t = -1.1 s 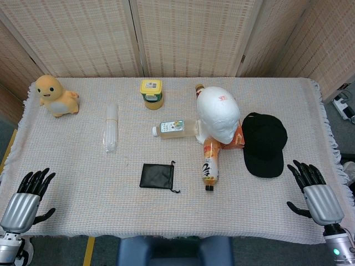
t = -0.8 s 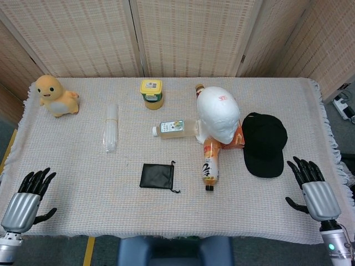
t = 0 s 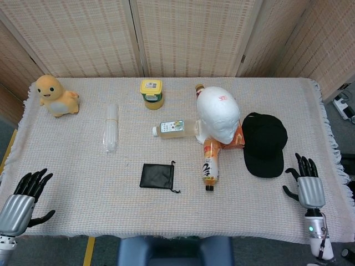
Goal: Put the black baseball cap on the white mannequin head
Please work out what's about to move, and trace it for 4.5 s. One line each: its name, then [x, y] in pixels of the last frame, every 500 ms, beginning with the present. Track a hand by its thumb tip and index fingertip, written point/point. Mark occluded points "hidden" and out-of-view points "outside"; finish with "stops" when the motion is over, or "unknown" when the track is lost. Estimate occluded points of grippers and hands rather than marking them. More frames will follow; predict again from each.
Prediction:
black baseball cap: [264, 144] [264, 144] [264, 144] [264, 140] [270, 130] [277, 114] [274, 93] [238, 78] [228, 97] [221, 111]
left robot hand: [54, 211]/[52, 174] [52, 211]/[49, 173] [47, 208]/[42, 170] [43, 205]/[35, 167] [42, 205]/[33, 167] [40, 205]/[31, 167] [38, 202]/[28, 165] [37, 201]/[26, 164] [36, 203]/[26, 164] [38, 204]/[28, 166]
right robot hand: [283, 186]/[286, 171] [275, 181]/[284, 165] [266, 177]/[278, 158] [266, 172]/[277, 153] [275, 160]/[285, 145] [282, 138]/[294, 127] [275, 113]/[292, 102] [240, 103]/[252, 90] [228, 133]/[233, 117] [240, 144]/[245, 118]

